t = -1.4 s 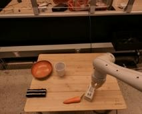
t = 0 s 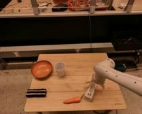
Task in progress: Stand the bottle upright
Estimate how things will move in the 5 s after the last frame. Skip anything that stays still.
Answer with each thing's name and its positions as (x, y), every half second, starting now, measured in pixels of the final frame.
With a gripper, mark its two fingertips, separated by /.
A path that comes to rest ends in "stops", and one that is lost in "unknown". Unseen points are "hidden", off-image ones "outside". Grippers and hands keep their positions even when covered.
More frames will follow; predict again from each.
robot's right gripper: (102, 89)/(86, 85) (98, 89)/(87, 85) (95, 88)/(86, 85) (96, 85)/(86, 86) (96, 82)/(88, 89) (99, 81)/(89, 90) (101, 84)/(86, 87) (99, 85)/(84, 89) (99, 87)/(85, 91) (97, 88)/(87, 91) (94, 89)/(88, 91)

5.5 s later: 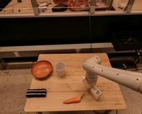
clear plastic bottle with white cap: (92, 88) (93, 87) (93, 86) (94, 85) (95, 84) (96, 83) (97, 82) (96, 82) (95, 83) (94, 84) (93, 85)
robot's right gripper: (93, 87)/(89, 90) (95, 86)/(89, 90) (96, 86)/(90, 91) (96, 86)/(90, 91) (96, 86)/(91, 90) (95, 86)/(94, 86) (95, 83)/(94, 83) (95, 82)/(94, 83) (95, 82)/(94, 83) (95, 83)/(94, 84) (95, 85)/(94, 85)

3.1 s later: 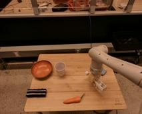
clear plastic bottle with white cap: (97, 82) (96, 82) (95, 83) (94, 84) (93, 85) (92, 85) (91, 86) (91, 87) (90, 88) (89, 89) (89, 90)
robot's right gripper: (95, 82)/(94, 83) (95, 82)/(94, 82) (95, 83)/(94, 83) (95, 84)/(94, 85) (95, 85)/(94, 85) (94, 86)/(93, 86) (93, 86)/(92, 86) (91, 86)/(90, 87) (89, 88)/(88, 88) (88, 89)/(87, 90) (89, 89)/(85, 91)

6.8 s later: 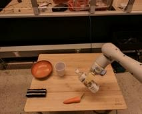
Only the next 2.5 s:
clear plastic bottle with white cap: (87, 81) (87, 81) (86, 78) (86, 76) (84, 75) (84, 75)
robot's right gripper: (86, 82)/(86, 83) (86, 81)/(86, 82) (86, 80)/(86, 81) (86, 77)/(86, 78) stops

